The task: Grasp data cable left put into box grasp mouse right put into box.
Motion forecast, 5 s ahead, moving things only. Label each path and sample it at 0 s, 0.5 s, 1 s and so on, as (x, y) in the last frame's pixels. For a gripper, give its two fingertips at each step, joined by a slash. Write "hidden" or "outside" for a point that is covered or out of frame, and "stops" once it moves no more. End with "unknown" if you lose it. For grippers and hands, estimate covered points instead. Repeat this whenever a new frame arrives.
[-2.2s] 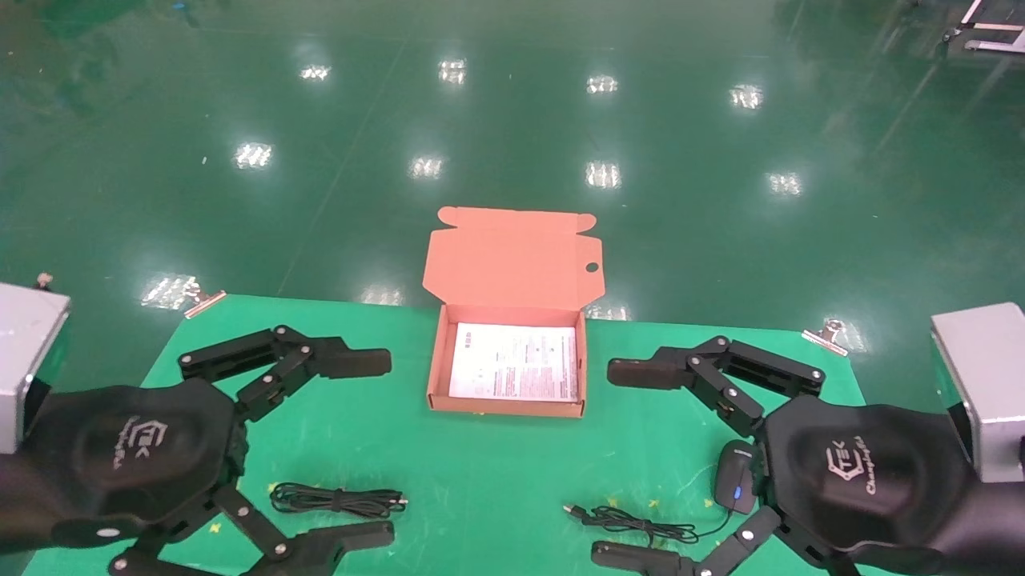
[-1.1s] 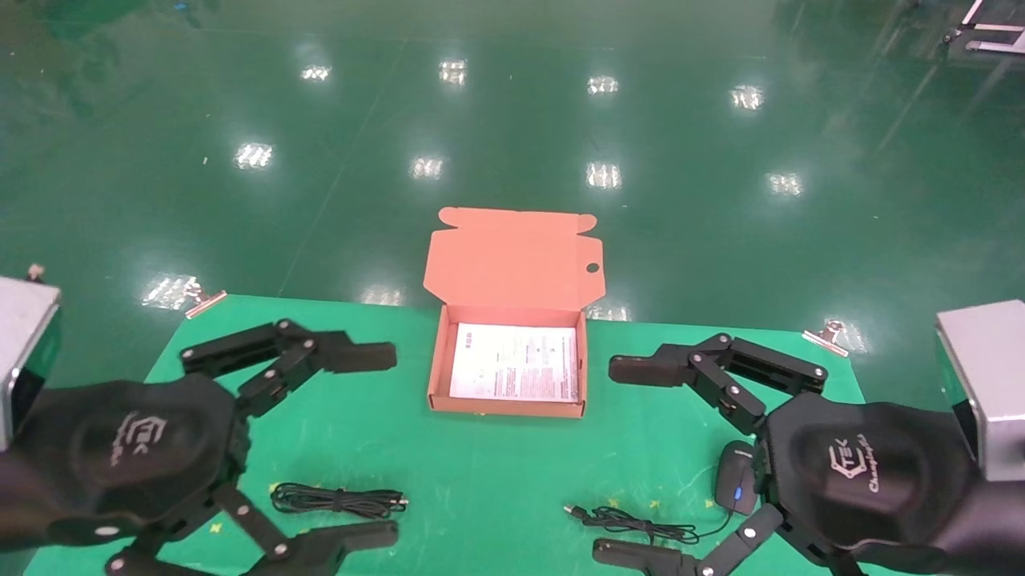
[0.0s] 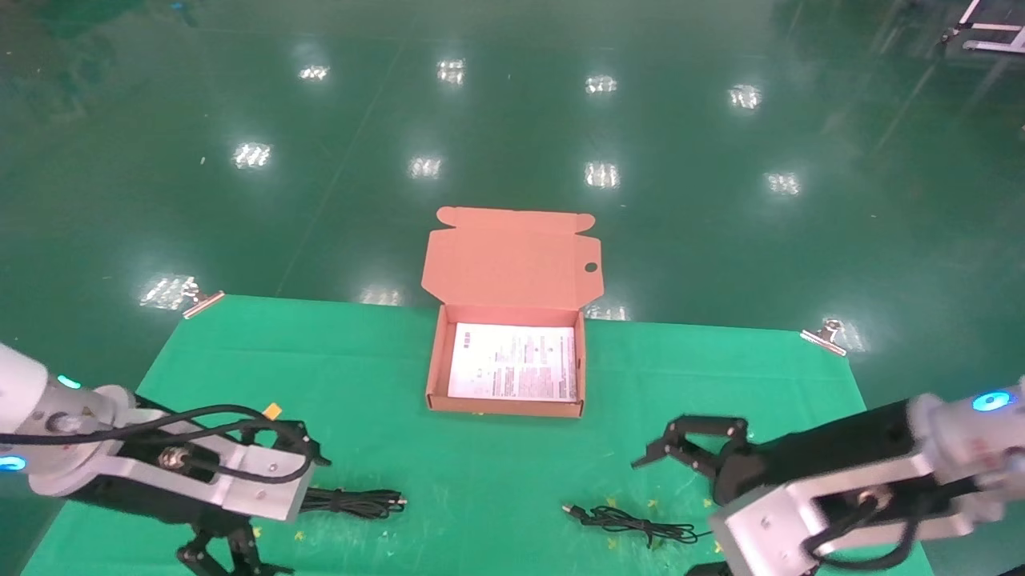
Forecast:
black bundled data cable: (338, 501) (338, 501) (338, 501) (338, 501) (338, 501) (338, 501) (338, 501) (338, 498) (328, 486) (270, 401) (283, 296)
black wired mouse: (735, 478) (735, 478) (735, 478) (735, 478) (735, 478) (735, 478) (735, 478) (735, 478) (736, 475) (709, 403) (634, 316)
robot's left gripper: outside/(333, 493) (292, 556)/(316, 482) (318, 554)/(332, 486) (322, 556)/(331, 492) (306, 552)/(320, 489) (306, 548)/(319, 492) (311, 538)/(319, 503) (315, 527)/(318, 512) (307, 509)/(310, 499) (248, 433)/(251, 423) (247, 283)/(248, 274)
robot's right gripper: outside/(643, 487) (708, 562)/(663, 491) (707, 549)/(677, 482) (692, 573)/(670, 505) (676, 565)/(660, 499) (672, 560)/(658, 502) (667, 548)/(659, 515) (664, 538)/(660, 525) (673, 517)/(672, 513) (694, 371)/(694, 367) (602, 210)/(603, 206)

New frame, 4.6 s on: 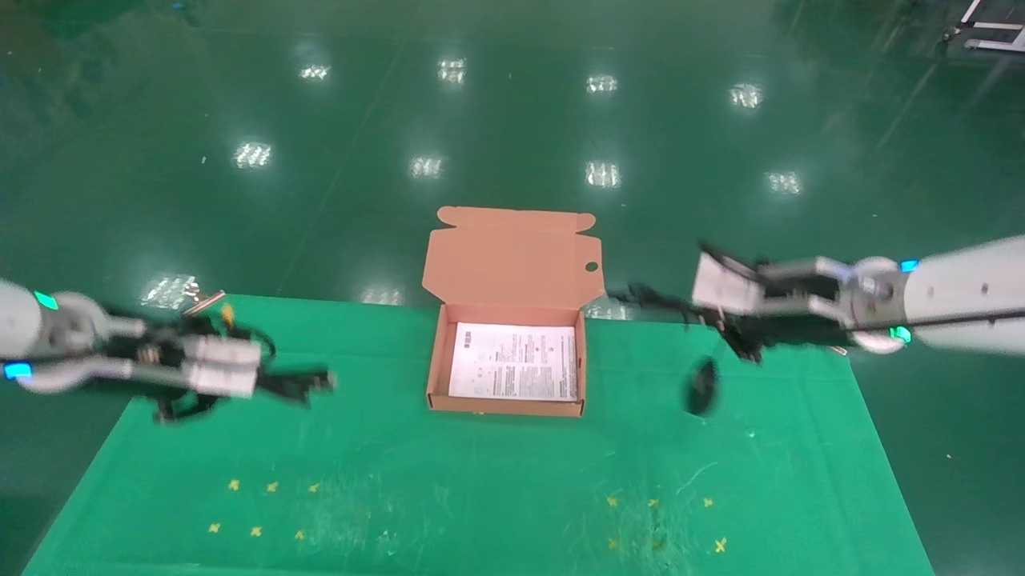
black bundled data cable: (256, 381) (290, 274) (323, 168) (295, 169) (266, 171) (255, 171) (256, 171) (256, 171) (256, 171) (322, 201) (405, 238)
black wired mouse: (702, 386) (617, 298) (533, 211) (521, 241) (509, 271) (493, 311) (473, 359) (487, 377) (501, 382) (508, 384) (514, 386)
robot's left gripper: (238, 403)/(241, 393) (257, 259)/(258, 250) (289, 190)/(289, 180) (288, 186)/(288, 176) (233, 180)/(233, 171) (219, 183)/(219, 173) (219, 182)/(219, 173) (219, 182)/(219, 173) (219, 183)/(219, 173) (269, 195)/(270, 186) (383, 243)/(385, 235)
robot's right gripper: (684, 336)/(685, 332) (581, 183)/(583, 179) (525, 111)/(526, 107) (518, 117)/(520, 112) (484, 177)/(485, 173) (459, 252)/(460, 249) (446, 301)/(447, 298) (488, 326)/(489, 323) (494, 333)/(497, 326) (522, 306)/(530, 284) (616, 244)/(636, 198)

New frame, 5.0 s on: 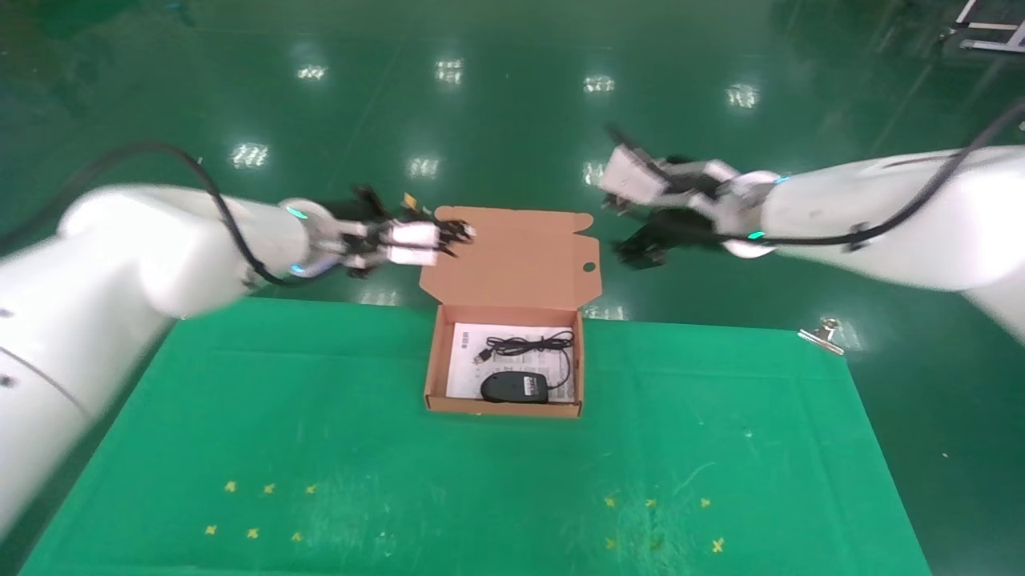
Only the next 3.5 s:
black bundled data cable: (405, 238) (487, 326) (488, 341) (485, 356) (482, 365) stops
robot's left gripper: (383, 243)/(385, 235) (452, 311)/(454, 303) (472, 337)/(474, 330) (470, 339)/(474, 327) (474, 327)/(481, 296) (444, 249)/(445, 195) (430, 262)/(418, 204) (456, 331)/(432, 274)
robot's right gripper: (616, 244)/(636, 198) (675, 211)/(705, 149) (695, 190)/(728, 121) (696, 189)/(728, 120) (694, 189)/(727, 121) (694, 136)/(733, 62) (669, 182)/(707, 116) (615, 307)/(649, 252)

